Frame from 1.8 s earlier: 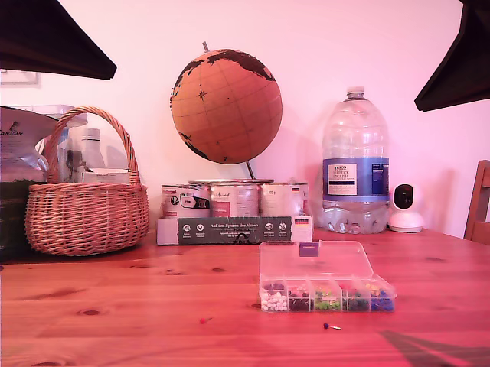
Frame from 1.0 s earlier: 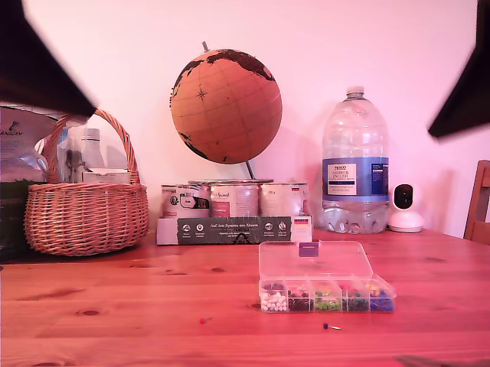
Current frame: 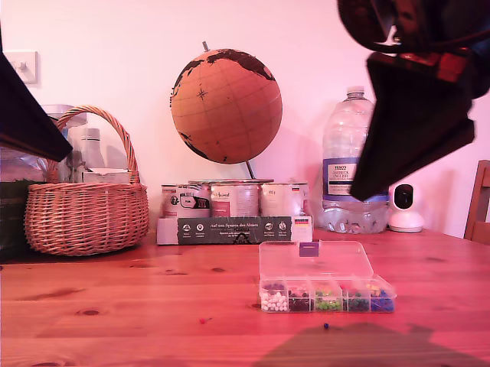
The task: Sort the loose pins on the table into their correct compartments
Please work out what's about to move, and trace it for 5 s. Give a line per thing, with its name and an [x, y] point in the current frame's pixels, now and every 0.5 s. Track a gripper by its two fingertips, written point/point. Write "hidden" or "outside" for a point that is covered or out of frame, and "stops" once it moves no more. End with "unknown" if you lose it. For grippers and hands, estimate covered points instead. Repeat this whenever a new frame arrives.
left gripper: [67, 154]/[64, 156] [67, 154]/[64, 156] [66, 155]/[62, 157] [61, 159]/[58, 161] [61, 159]/[58, 161] [61, 159]/[58, 161] [101, 164]/[97, 167] [140, 169]/[136, 172] [149, 163]/[145, 166] [154, 162]/[149, 165] [154, 162]/[149, 165]
right gripper: [355, 196]/[361, 196] [361, 225]/[364, 224] [364, 256]/[364, 252] [338, 281]/[338, 271] [322, 297]/[321, 288] [323, 310]/[322, 302] [324, 320]/[323, 311] [325, 329]/[324, 320] [329, 333]/[328, 323] [328, 333]/[327, 324] [328, 329]/[328, 325]

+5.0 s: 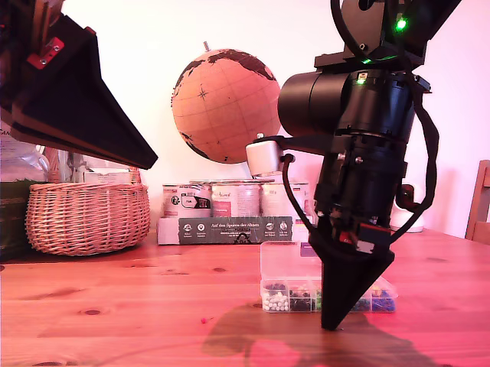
left gripper: [154, 162]/[149, 165] [153, 163]/[148, 166] [152, 163]/[147, 167] [151, 165]/[146, 168] [146, 172]/[142, 175] [146, 172]/[142, 175] [146, 172]/[142, 175] [147, 172]/[142, 175] [144, 175]/[139, 178] [100, 218]/[96, 219] [68, 242]/[65, 242]
right gripper: [328, 329]/[328, 325] [336, 331]/[335, 328] [321, 306]/[320, 303] [277, 259]/[277, 256] [265, 252]/[265, 249] [269, 275]/[269, 273] [271, 275]/[272, 273] [271, 275]/[274, 273] [260, 262]/[261, 259] [198, 269]/[195, 265] [199, 265]/[192, 260]

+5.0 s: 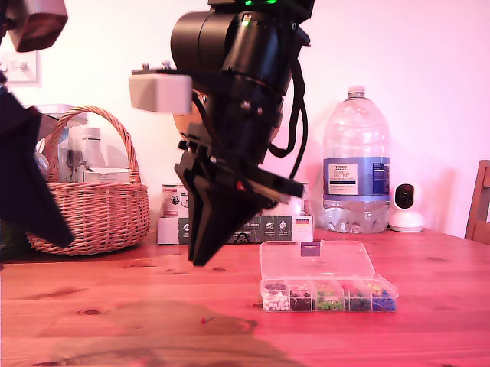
left gripper: [68, 242]/[65, 242] [50, 258]/[47, 258] [50, 258]/[47, 258] [50, 258]/[47, 258] [50, 258]/[47, 258] [49, 259]/[46, 258] [48, 260]/[45, 259] stops
right gripper: [199, 265]/[192, 260] [207, 315]/[197, 307] [205, 315]/[194, 306] [205, 316]/[193, 306] [208, 322]/[197, 313] [206, 322]/[195, 312] [205, 323]/[196, 315] [203, 323]/[197, 318] stops

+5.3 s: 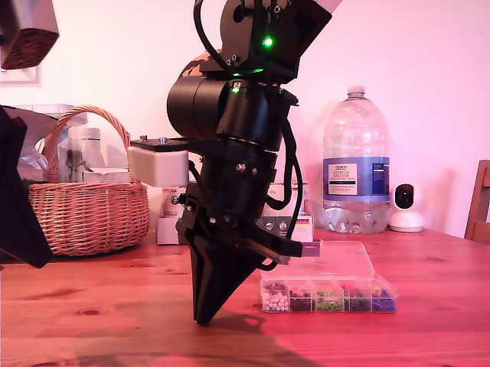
right gripper: [203, 324]/[198, 320] [207, 324]/[203, 320] [219, 310]/[215, 306] [232, 292]/[228, 289] [245, 275]/[242, 272] [273, 267]/[270, 264] [303, 261]/[301, 259] [334, 255]/[331, 253] [339, 254]/[337, 251] stops

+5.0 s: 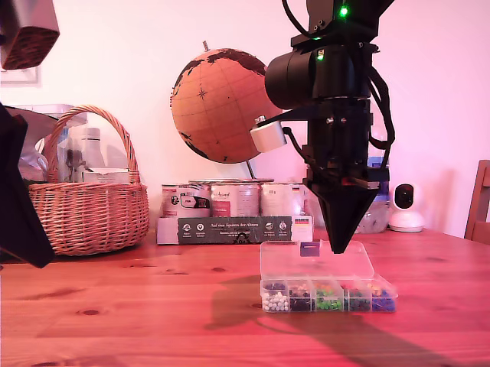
left gripper: [47, 261]/[44, 261] [47, 261]/[44, 261] [47, 261]/[44, 261] [47, 261]/[44, 261] [50, 260]/[47, 259] [88, 221]/[84, 222] [130, 179]/[125, 181] [150, 149]/[146, 151] [161, 125]/[157, 127] [165, 101]/[161, 102] [152, 75]/[148, 77]
right gripper: [338, 253]/[336, 251] [340, 262]/[338, 260] [342, 269]/[340, 266] [344, 268]/[340, 265] [343, 266]/[339, 263] [335, 198]/[331, 196] [326, 121]/[322, 122] [354, 92]/[352, 93] [397, 82]/[398, 83] [428, 76]/[431, 76] outside

